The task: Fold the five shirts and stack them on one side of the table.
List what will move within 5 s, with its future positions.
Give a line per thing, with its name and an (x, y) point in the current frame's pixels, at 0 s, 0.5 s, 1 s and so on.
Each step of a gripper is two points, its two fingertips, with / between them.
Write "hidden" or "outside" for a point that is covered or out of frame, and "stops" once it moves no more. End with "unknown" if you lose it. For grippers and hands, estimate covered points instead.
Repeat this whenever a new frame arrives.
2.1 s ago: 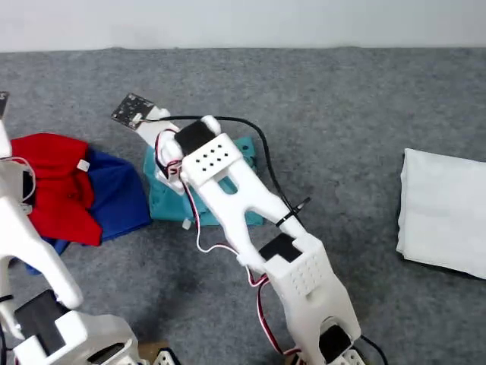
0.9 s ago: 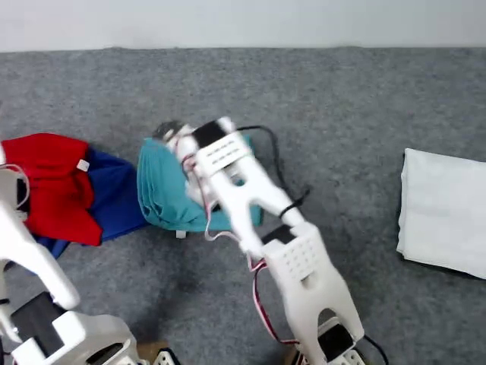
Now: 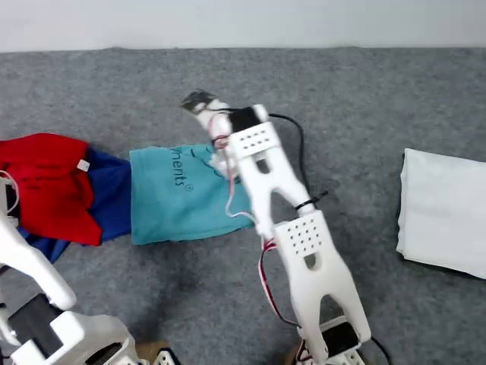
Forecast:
teal shirt: (192, 193) (194, 192) (201, 186) (201, 185) (200, 183) (200, 183) (200, 184) (200, 184) (200, 184) (200, 185) (225, 181)
left gripper: (6, 219)/(2, 224) (5, 218)/(2, 224) (5, 218)/(2, 224) (5, 218)/(2, 224) (5, 218)/(2, 224) (6, 218)/(2, 223) (8, 217)/(3, 222) (13, 217)/(9, 223) (19, 218)/(15, 225) stops
right gripper: (231, 175)/(240, 169) (234, 161)/(242, 156) (257, 154)/(265, 149) (208, 165)/(217, 159) (193, 170)/(202, 163) (180, 176)/(189, 170) (183, 175)/(192, 169) (195, 190)/(207, 183) (213, 212)/(231, 204) (225, 220)/(255, 208) (256, 204)/(283, 193)

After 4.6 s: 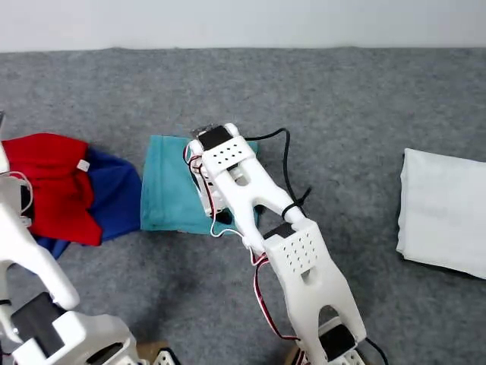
teal shirt: (200, 185) (231, 180) (262, 176) (293, 172) (296, 175) (296, 175) (296, 174) (295, 174) (311, 173) (362, 173) (413, 174)
right gripper: (227, 222)/(260, 208) (264, 200)/(289, 190) (300, 178)/(317, 171) (336, 156)/(345, 152) (333, 151)/(354, 145) (322, 162)/(355, 159) (318, 167)/(348, 166) (321, 170)/(341, 169) (333, 169)/(346, 167) (377, 168)/(387, 165) (428, 174)/(437, 168)

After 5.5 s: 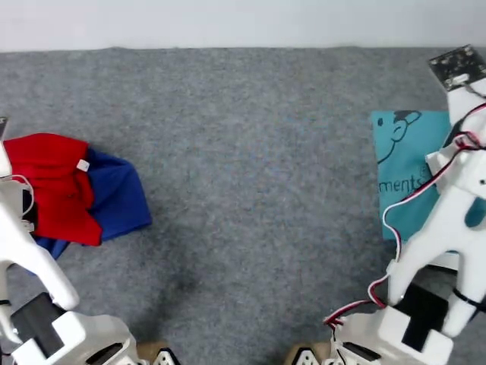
teal shirt: (438, 176) (440, 193) (446, 192) (445, 193) (444, 195) stops
red shirt: (44, 189) (44, 189) (44, 189) (44, 189) (44, 189) (44, 189) (44, 189) (44, 189) (44, 187) (43, 181) (47, 165)
left gripper: (27, 220)/(23, 227) (27, 220)/(23, 227) (27, 220)/(23, 227) (27, 220)/(23, 227) (33, 222)/(28, 230) (42, 220)/(33, 226) (47, 209)/(35, 213) (68, 199)/(44, 204) (93, 213)/(66, 218) (82, 216)/(72, 218) (91, 169)/(84, 169)
right gripper: (451, 175)/(460, 169) (463, 188)/(472, 182) (479, 190)/(484, 183) (454, 202)/(469, 194) (433, 210)/(454, 202) (425, 214)/(445, 208) (413, 224)/(432, 222) (404, 236)/(421, 237) (402, 243)/(418, 243) stops

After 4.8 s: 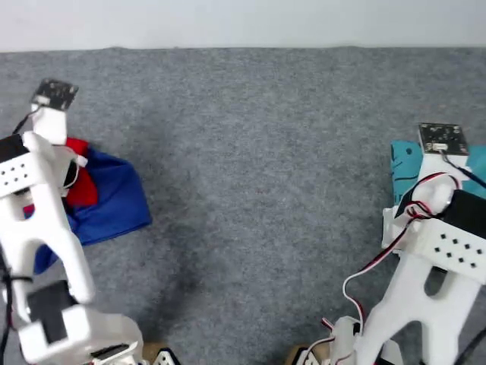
red shirt: (43, 174) (53, 152) (178, 146) (177, 159) (176, 172) (173, 182) (185, 181) (200, 180) (208, 198) stops
left gripper: (68, 196)/(61, 197) (125, 129)/(118, 128) (238, 67)/(227, 52) (181, 113)/(171, 102) (125, 158)/(116, 153) (76, 195)/(67, 194) (147, 173)/(137, 169) (275, 169)/(265, 157) (199, 144)/(169, 129) (42, 198)/(21, 198) (39, 203)/(19, 203)
right gripper: (402, 243)/(418, 243) (402, 243)/(418, 243) (402, 243)/(418, 243) (358, 237)/(373, 235) (314, 232)/(328, 227) (274, 221)/(288, 214) (293, 216)/(307, 210) (370, 219)/(384, 217) (353, 228)/(368, 224) (258, 268)/(277, 254) (258, 277)/(278, 261)

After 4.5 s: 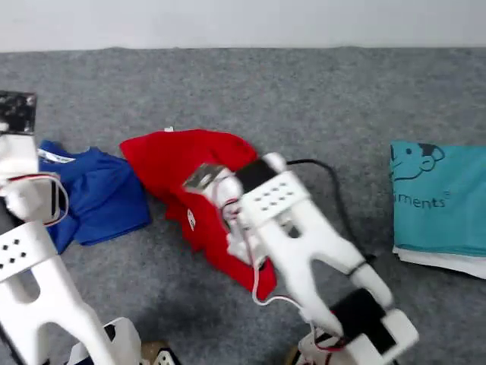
red shirt: (208, 198) (208, 198) (208, 198) (208, 198) (208, 198) (208, 198) (210, 194) (217, 190) (242, 187) (257, 186) (256, 188)
left gripper: (42, 198)/(21, 198) (39, 203)/(19, 203) (37, 208)/(18, 208) (36, 212)/(17, 212) (38, 214)/(19, 214) (40, 216)/(21, 216) (40, 216)/(21, 216) (52, 216)/(33, 215) (116, 216)/(95, 212) (169, 225)/(147, 218) (205, 247)/(186, 238)
right gripper: (258, 268)/(277, 254) (258, 277)/(278, 261) (258, 286)/(280, 268) (258, 292)/(278, 275) (258, 294)/(273, 282) (258, 296)/(268, 288) (266, 267)/(276, 261) (286, 238)/(296, 233) (359, 207)/(368, 201) (402, 188)/(411, 182) (400, 188)/(408, 182)

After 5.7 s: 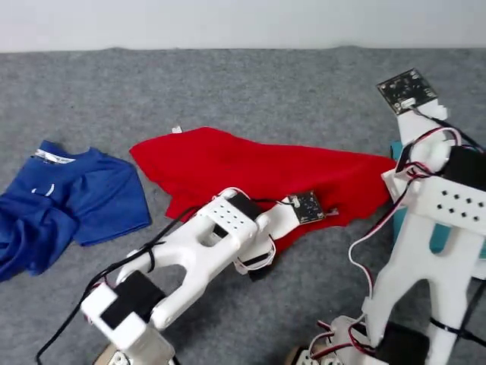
red shirt: (254, 190) (254, 188) (259, 185) (259, 174) (265, 177) (274, 193) (266, 208) (275, 226) (266, 222) (264, 205) (266, 177)
left gripper: (255, 278)/(241, 265) (250, 255)/(240, 248) (205, 205)/(197, 200) (157, 124)/(148, 115) (115, 95)/(104, 83) (64, 111)/(50, 97) (29, 145)/(12, 130) (40, 178)/(25, 164) (102, 155)/(95, 141) (137, 129)/(131, 119) (149, 87)/(144, 79)
right gripper: (396, 188)/(405, 182) (396, 188)/(405, 182) (401, 183)/(410, 178) (420, 140)/(433, 132) (444, 137)/(462, 128) (469, 170)/(484, 161) (483, 190)/(484, 179) (470, 207)/(478, 194) (425, 129)/(440, 111) (378, 103)/(388, 88) (372, 71)/(381, 57)

